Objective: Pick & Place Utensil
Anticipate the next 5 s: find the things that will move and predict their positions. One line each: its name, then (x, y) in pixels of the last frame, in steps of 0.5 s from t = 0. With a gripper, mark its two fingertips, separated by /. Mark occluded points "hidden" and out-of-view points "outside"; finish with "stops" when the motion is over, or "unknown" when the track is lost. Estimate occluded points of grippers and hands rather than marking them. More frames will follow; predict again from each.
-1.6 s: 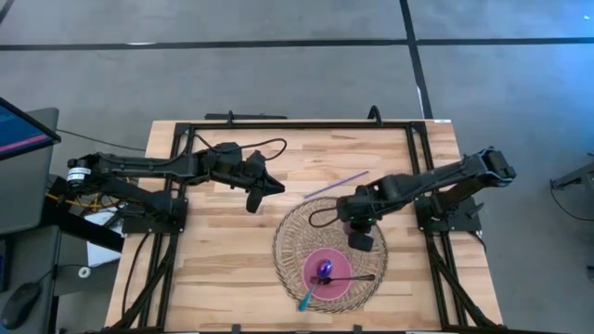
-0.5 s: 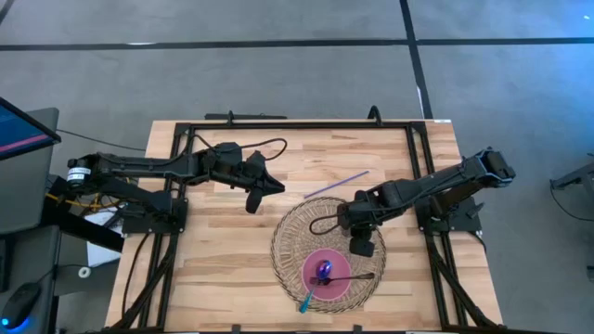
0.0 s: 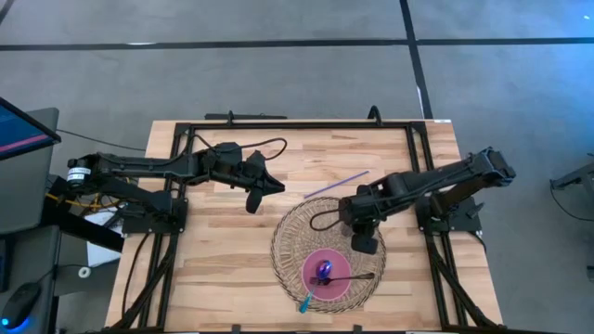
purple straw: (336, 184) (336, 184) (336, 184) (336, 184) (336, 184) (335, 183) (330, 180) (321, 175) (313, 173) (312, 182) (311, 191)
robot's left gripper: (284, 187)/(284, 190) (284, 187)/(284, 190) (291, 193)/(292, 196) (299, 193)/(299, 196) (306, 193)/(306, 197) (303, 191)/(305, 197) (303, 190)/(304, 191) (303, 186)/(303, 186) (272, 179)/(272, 179) (269, 187)/(269, 187) (275, 201)/(275, 201)
robot's right gripper: (354, 230)/(354, 226) (361, 227)/(360, 222) (369, 214)/(368, 209) (351, 221)/(350, 216) (348, 217)/(347, 212) (348, 217)/(347, 212) (348, 217)/(347, 212) (344, 220)/(343, 215) (318, 226)/(318, 221) (297, 216)/(296, 210) (298, 202)/(297, 189)

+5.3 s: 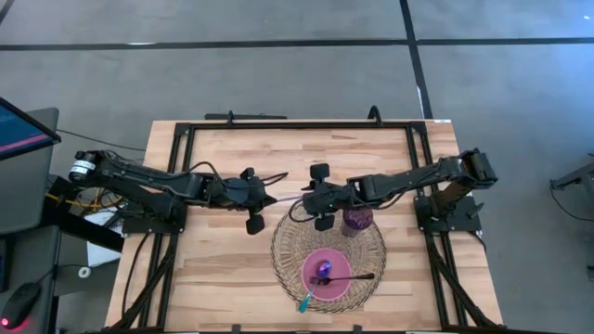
purple straw: (310, 196) (310, 196) (310, 196) (310, 195) (318, 192) (341, 204) (355, 212) (355, 209) (348, 209) (346, 217) (346, 217)
robot's left gripper: (276, 200)/(276, 200) (276, 200)/(276, 201) (276, 200)/(276, 201) (277, 180)/(280, 187) (280, 175)/(283, 182) (279, 171)/(282, 178) stops
robot's right gripper: (301, 200)/(301, 191) (302, 196)/(302, 196) (302, 196)/(302, 196) (302, 196)/(302, 196) (303, 190)/(303, 190) (334, 202)/(334, 202) (360, 212)/(360, 212) (355, 203)/(355, 203) (339, 206)/(339, 206) (337, 211)/(337, 211) (339, 212)/(339, 206)

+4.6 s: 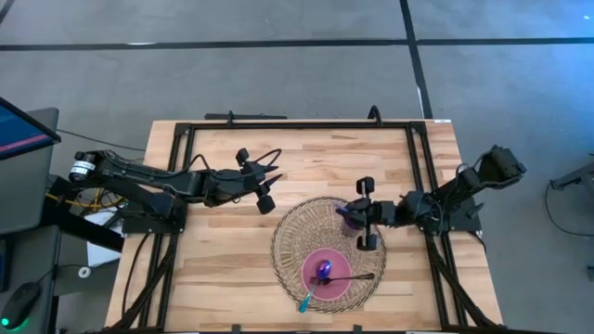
robot's left gripper: (278, 167)/(282, 174) (278, 167)/(282, 174) (278, 167)/(282, 174) (278, 167)/(282, 174) (279, 167)/(282, 174) (263, 161)/(265, 168) (232, 165)/(234, 172) (225, 171)/(226, 177) (232, 181)/(234, 186) stops
robot's right gripper: (337, 211)/(337, 211) (339, 210)/(339, 205) (343, 205)/(343, 200) (357, 197)/(357, 192) (372, 181)/(373, 176) (381, 182)/(381, 178) (385, 187)/(385, 182) (377, 191)/(378, 187) (373, 194)/(373, 190) stops

